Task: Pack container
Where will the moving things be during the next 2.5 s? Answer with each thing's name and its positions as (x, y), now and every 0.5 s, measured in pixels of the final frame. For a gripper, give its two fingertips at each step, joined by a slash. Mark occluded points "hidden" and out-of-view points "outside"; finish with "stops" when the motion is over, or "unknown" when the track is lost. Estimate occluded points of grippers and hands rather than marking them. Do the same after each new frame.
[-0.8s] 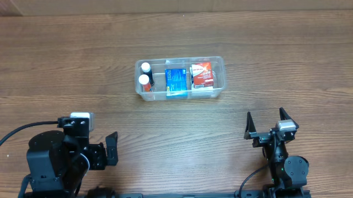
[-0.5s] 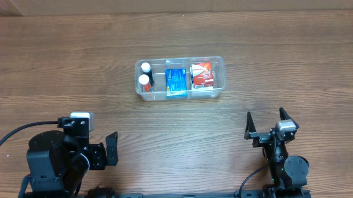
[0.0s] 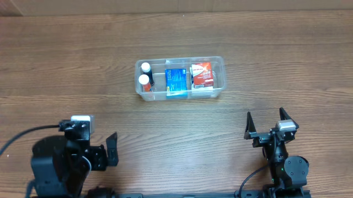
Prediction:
robot's left gripper: (81, 134)/(115, 135) (87, 112)/(120, 114) (89, 117)/(120, 117) stops

